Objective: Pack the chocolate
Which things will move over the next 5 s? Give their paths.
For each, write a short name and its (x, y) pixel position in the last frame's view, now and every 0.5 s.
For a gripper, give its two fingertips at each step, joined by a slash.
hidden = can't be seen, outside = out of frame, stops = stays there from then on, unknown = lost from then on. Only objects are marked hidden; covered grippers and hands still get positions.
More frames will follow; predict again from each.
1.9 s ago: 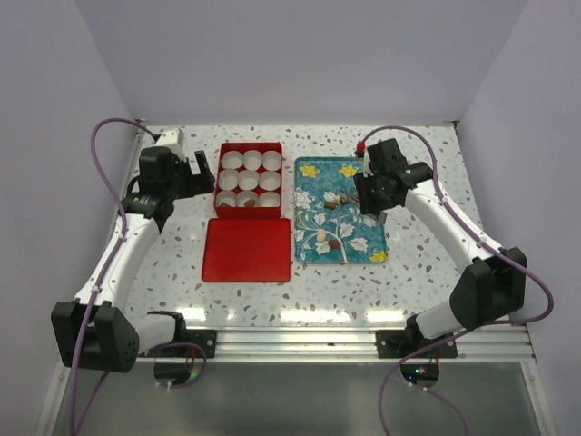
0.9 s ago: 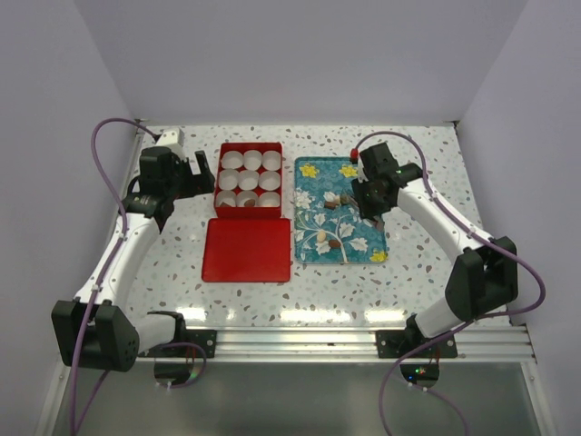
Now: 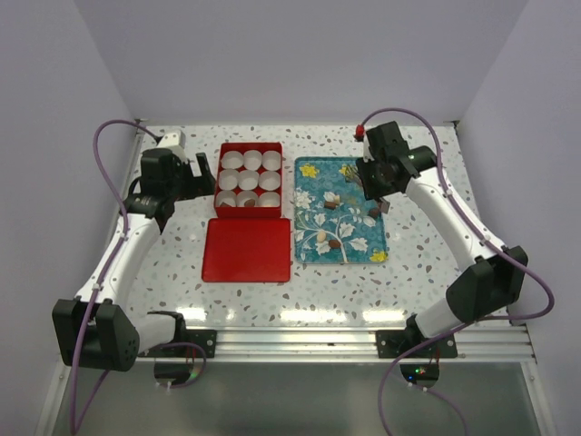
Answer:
metal tongs: (368, 191) (326, 184) (317, 191) (319, 219) (310, 233) (306, 240) (304, 242) (302, 243) (299, 232) (289, 213) (285, 187)
small dark square chocolate: (350, 176) (288, 212) (281, 234) (281, 237) (281, 237) (281, 237) (281, 237) (281, 237) hidden hidden hidden
robot's left gripper: (183, 184)/(214, 180) (181, 188)/(213, 184) (180, 191)/(212, 187) (181, 195)/(213, 190) stops
robot's right gripper: (367, 196)/(374, 194) (326, 187)/(331, 185) (313, 191)/(319, 189) (320, 225)/(327, 221) (309, 240)/(317, 235) (305, 246)/(314, 239) (301, 249)/(310, 242) (302, 249)/(308, 244) (299, 233)/(304, 229) (288, 217)/(293, 212) (289, 189)/(294, 185)

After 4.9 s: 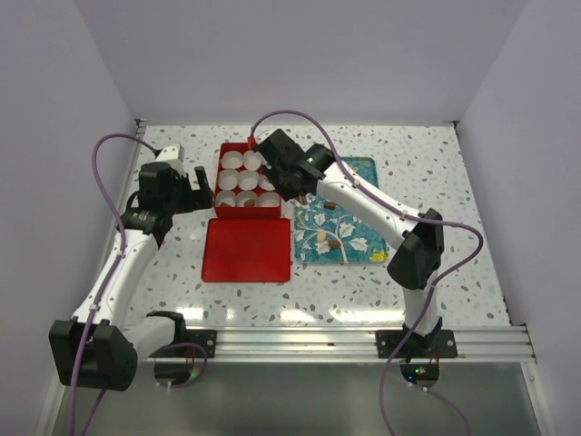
metal tongs: (285, 189) (286, 183) (287, 182) (308, 176) (340, 188) (345, 202) (345, 207) (345, 208) (343, 193) (318, 176) (273, 184)
white chocolate: hidden (336, 199) (336, 199) (336, 199) (336, 199) hidden hidden hidden hidden hidden (251, 175)
robot's right gripper: (287, 191)/(292, 187) (287, 185)/(293, 181) (285, 186)/(292, 180) (289, 182)/(296, 176) (344, 191)/(353, 186) (349, 211)/(358, 206) (349, 213)/(358, 208) (348, 213)/(355, 209) (346, 198)/(352, 195) (314, 177)/(320, 174) (275, 188)/(280, 184)

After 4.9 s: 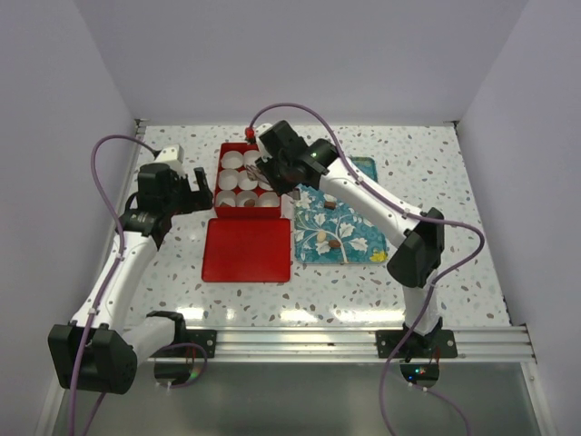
metal tongs: (273, 183) (268, 184) (269, 184) (292, 179) (313, 192) (334, 205) (344, 213) (342, 215) (342, 216) (341, 209) (334, 190)
brown rectangular chocolate: (330, 205) (330, 205) (330, 205) (330, 205) (330, 205) (330, 205) (330, 205) (330, 205) (330, 205) (328, 199) (318, 178)
robot's right gripper: (276, 187)/(281, 183) (269, 188)/(275, 184) (266, 189)/(273, 182) (300, 180)/(309, 175) (347, 207)/(357, 202) (347, 213)/(358, 207) (343, 218)/(355, 213) (342, 221)/(353, 216) (341, 222)/(350, 219) (340, 213)/(349, 210) (337, 198)/(346, 195)

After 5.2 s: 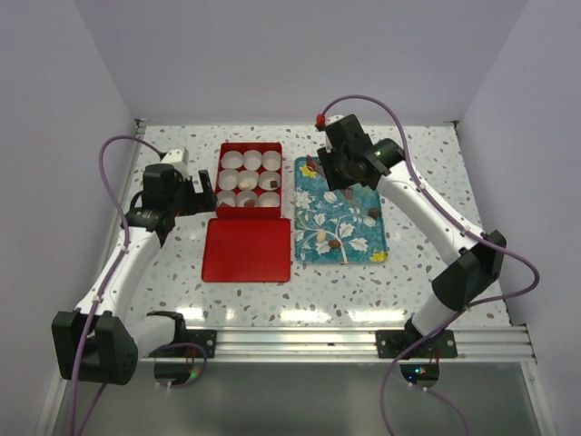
metal tongs: (330, 178) (278, 169) (257, 183) (250, 184) (250, 185) (276, 188) (352, 209) (378, 233) (381, 235) (382, 232) (380, 227)
brown rectangular chocolate: (311, 165) (256, 159) (235, 177) (228, 180) stops
robot's right gripper: (330, 183)/(339, 180) (281, 174)/(288, 170) (260, 188)/(267, 184) (252, 192)/(261, 186) (251, 190)/(260, 184) (271, 188)/(281, 182) (355, 215)/(367, 211) (376, 237)/(389, 234) (383, 242)/(395, 240) (379, 239)/(391, 237) (377, 232)/(387, 230)

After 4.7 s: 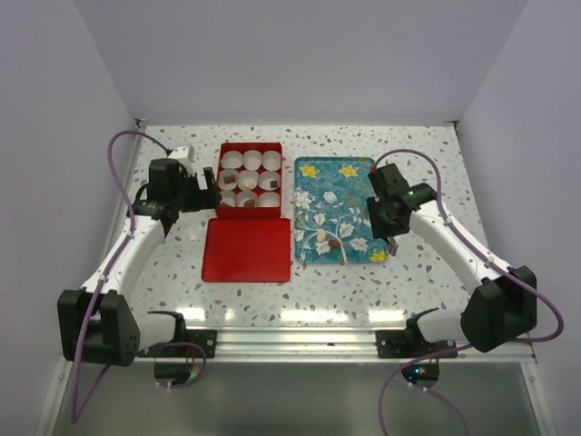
metal tongs: (382, 231) (379, 224) (347, 193) (316, 162) (296, 159) (291, 161) (291, 160) (309, 167) (342, 199) (371, 244) (362, 251)
dark chocolate piece: hidden (366, 208) (332, 179) (297, 150) (278, 151) (273, 161) stops
robot's right gripper: (379, 236)/(390, 234) (377, 229)/(385, 227) (371, 196)/(378, 195) (326, 162)/(332, 160) (294, 165)/(300, 162) (290, 165)/(299, 162) (290, 165)/(299, 162) (298, 154)/(307, 150) (348, 211)/(358, 208) (369, 250)/(380, 246) (362, 256)/(373, 252)

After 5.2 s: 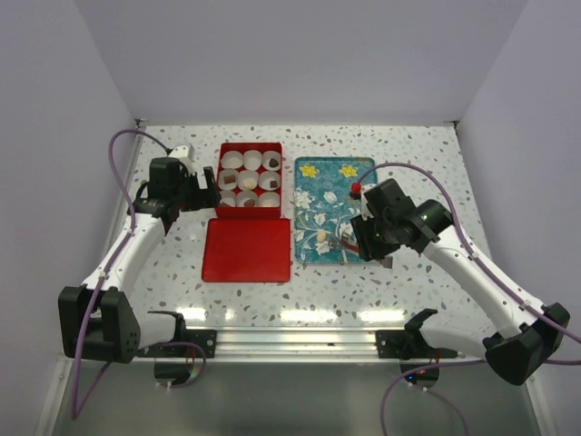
metal tongs: (360, 252) (357, 252) (356, 253) (359, 252) (354, 241) (328, 204) (291, 163) (277, 161) (271, 160) stops
brown oval chocolate: (334, 243) (334, 243) (335, 243) (337, 243) (332, 232) (306, 195) (270, 154) (257, 154) (251, 154) (255, 160) (255, 161)
robot's left gripper: (190, 199)/(220, 196) (190, 199)/(220, 196) (190, 198)/(220, 195) (190, 199)/(220, 196) (190, 199)/(219, 196) (188, 197)/(218, 194) (183, 196)/(214, 193) (180, 199)/(212, 195) stops
robot's right gripper: (361, 255)/(371, 251) (356, 257)/(367, 252) (359, 258)/(369, 253) (360, 256)/(369, 251) (355, 246)/(362, 243) (333, 208)/(340, 205) (288, 163)/(294, 160) (275, 165)/(281, 162) (272, 165)/(279, 162) (271, 164)/(281, 159) (272, 162)/(281, 157)

